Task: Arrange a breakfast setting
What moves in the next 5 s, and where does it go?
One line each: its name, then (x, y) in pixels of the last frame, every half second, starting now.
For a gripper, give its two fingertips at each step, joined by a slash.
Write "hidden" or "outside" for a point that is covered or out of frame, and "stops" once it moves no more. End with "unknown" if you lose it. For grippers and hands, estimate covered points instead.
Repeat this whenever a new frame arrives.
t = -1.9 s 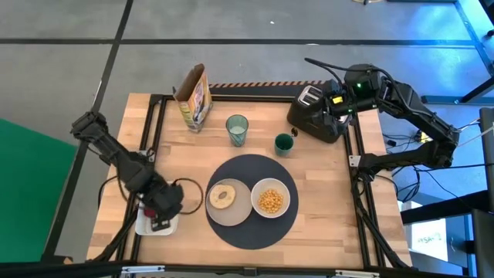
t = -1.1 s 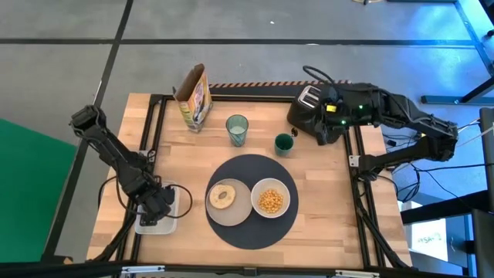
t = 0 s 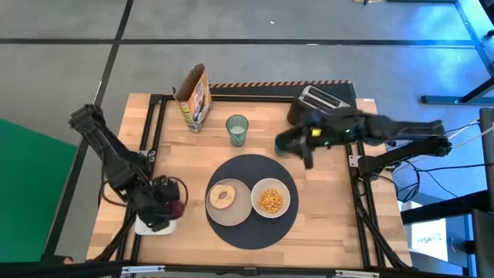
red apple: (175, 208) (225, 182) (238, 176) (238, 178) (239, 172) (234, 184) (238, 198) (242, 200) stops
robot's left gripper: (173, 204)/(174, 218) (225, 174)/(228, 190) (239, 168)/(241, 185) (240, 169)/(241, 186) (237, 162)/(240, 181) (217, 162)/(222, 182) (216, 160)/(221, 180) (219, 154)/(224, 174) (224, 139)/(230, 160) (232, 124)/(241, 142) (232, 123)/(241, 140)
robot's right gripper: (277, 146)/(278, 137) (248, 177)/(245, 166) (240, 178)/(238, 170) (238, 175)/(238, 174) (237, 170)/(237, 169) (231, 180)/(231, 180) (233, 195)/(233, 195) (238, 199)/(238, 197) (242, 182)/(244, 171) (289, 138)/(298, 134) (300, 138)/(309, 136)

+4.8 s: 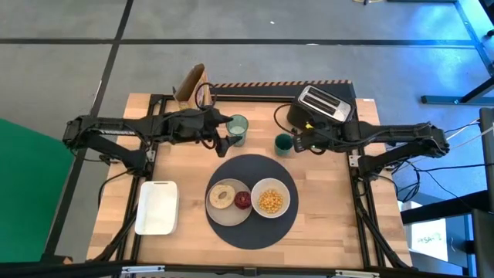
spoon with teal handle: (289, 141) (289, 141) (289, 141) (289, 141) (289, 141) (287, 140) (280, 137) (269, 137) (261, 143) (261, 137) (262, 132)
robot's left gripper: (233, 120)/(243, 137) (228, 127)/(237, 145) (227, 126)/(236, 144) (226, 123)/(235, 140) (226, 120)/(235, 136) (226, 122)/(235, 138) (228, 124)/(237, 141) (247, 133)/(248, 147) (256, 153)/(255, 159) (258, 152)/(258, 152) (259, 143)/(259, 143)
robot's right gripper: (300, 136)/(310, 133) (297, 143)/(306, 141) (293, 137)/(302, 134) (295, 131)/(302, 129) (294, 130)/(298, 129) (293, 131)/(294, 131) (291, 124)/(291, 124) (273, 123)/(273, 123) (268, 133)/(268, 133) (272, 120)/(276, 116) (269, 116)/(276, 110)

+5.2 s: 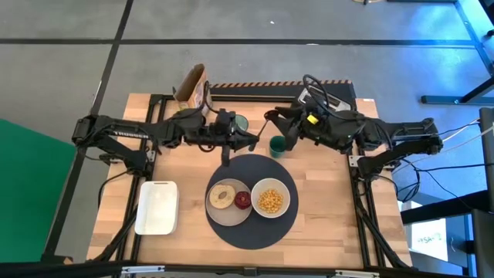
spoon with teal handle: (262, 130) (262, 126) (275, 131) (290, 160) (295, 184) (291, 194) (289, 196) stops
robot's left gripper: (259, 140)/(259, 140) (259, 136)/(259, 136) (258, 143)/(258, 146) (249, 155)/(250, 162) (249, 156)/(249, 163) (248, 151)/(249, 158) (248, 149)/(249, 155) (247, 149)/(248, 156) (240, 135)/(241, 143) (239, 129)/(240, 137) (235, 138)/(235, 139)
robot's right gripper: (270, 114)/(276, 108) (260, 121)/(264, 117) (264, 126)/(264, 126) (292, 160)/(292, 160) (294, 187)/(294, 187) (290, 193)/(290, 193) (288, 192)/(289, 192) (286, 186)/(288, 186) (296, 169)/(299, 168) (299, 159)/(302, 157) (297, 155)/(300, 154)

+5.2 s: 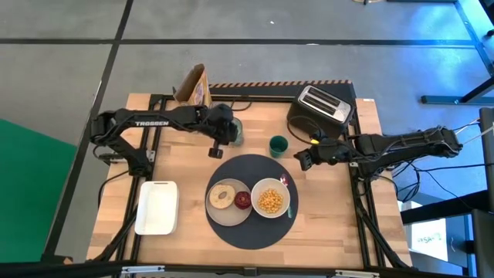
translucent green glass of milk: (234, 131) (239, 158) stops
robot's left gripper: (234, 140)/(234, 141) (234, 169)/(234, 169) (232, 172)/(231, 172) (234, 168)/(230, 172) (243, 151)/(238, 160) (231, 115)/(230, 125) (205, 141)/(205, 141) (200, 150)/(200, 150) (195, 150)/(195, 150) (195, 156)/(195, 156) (196, 159)/(196, 159)
robot's right gripper: (294, 156)/(298, 154) (287, 152)/(290, 151) (285, 159)/(288, 157) (283, 153)/(286, 152) (285, 143)/(289, 142) (287, 129)/(287, 128) (320, 137)/(320, 137) (318, 151)/(318, 151) (321, 153)/(321, 153) (315, 157)/(315, 157) (311, 161)/(311, 161)

